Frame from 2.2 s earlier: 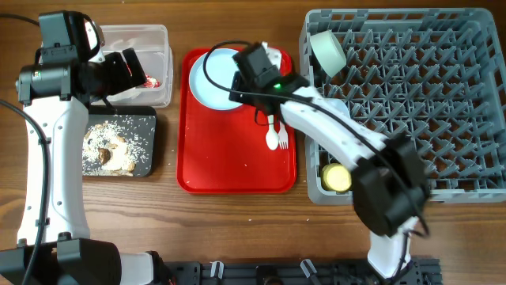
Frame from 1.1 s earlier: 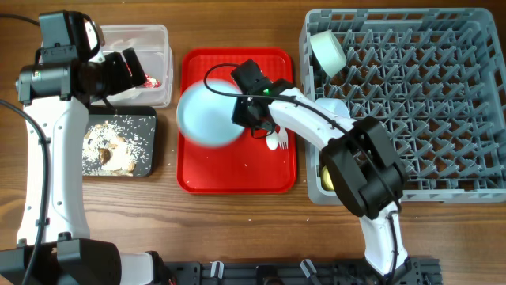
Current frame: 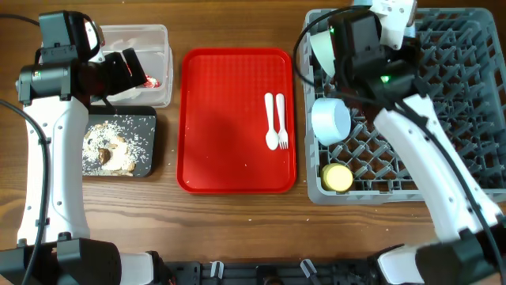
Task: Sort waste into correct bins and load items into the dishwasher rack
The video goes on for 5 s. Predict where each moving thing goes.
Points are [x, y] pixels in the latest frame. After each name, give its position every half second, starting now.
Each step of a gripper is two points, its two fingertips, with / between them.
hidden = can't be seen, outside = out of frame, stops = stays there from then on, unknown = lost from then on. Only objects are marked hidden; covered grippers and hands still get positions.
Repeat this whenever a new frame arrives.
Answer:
light blue plate: [381, 38] [379, 45] [378, 53] [376, 60] stops
white plastic fork: [281, 121] [281, 121] [281, 121] [281, 121] [281, 121] [281, 121] [281, 121] [281, 121] [280, 122] hidden [370, 125]
white plastic spoon: [271, 122] [271, 122] [271, 122] [271, 122] [271, 122] [271, 122] [271, 122] [263, 123] [253, 123] stops
robot's right gripper: [415, 41]/[415, 41] [416, 38]/[417, 38] [374, 43]/[408, 41] [324, 25]/[370, 17] [256, 103]/[280, 102] [270, 119]/[286, 120] [273, 121]/[287, 121] [276, 127]/[289, 126] [281, 128]/[282, 128] [300, 93]/[302, 93] [369, 106]/[371, 106]

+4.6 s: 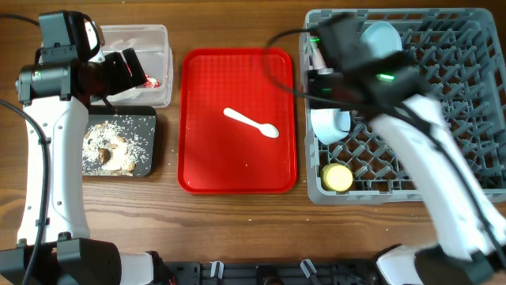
white plastic fork: hidden [370, 125] [371, 139] [372, 148] stops
white plastic spoon: [251, 123] [251, 123] [251, 123] [251, 123] [251, 123] [250, 124] hidden hidden hidden hidden [367, 136]
robot's right gripper: [327, 87]/[330, 87] [371, 117]/[373, 117] [362, 126]/[387, 126] [302, 65]/[327, 57] [261, 125]/[276, 114] [261, 140]/[273, 128] [264, 136]/[267, 133] [270, 138]/[270, 138] [357, 100]/[358, 100] [366, 144]/[369, 144] [359, 144]/[374, 143]

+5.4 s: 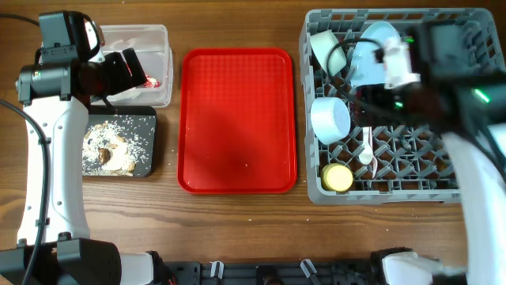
robot's left gripper: [100, 85]/[141, 70] [100, 85]/[141, 70] [99, 85]/[140, 69] [99, 85]/[140, 70] [99, 85]/[140, 70] [99, 85]/[140, 70] [90, 81]/[133, 66] [82, 79]/[131, 69] [125, 135]/[167, 135] [133, 150]/[173, 149] [133, 151]/[173, 151]
robot's right gripper: [349, 105]/[389, 102] [363, 123]/[414, 116] [370, 93]/[422, 89] [354, 138]/[398, 131] [348, 149]/[389, 142] stops

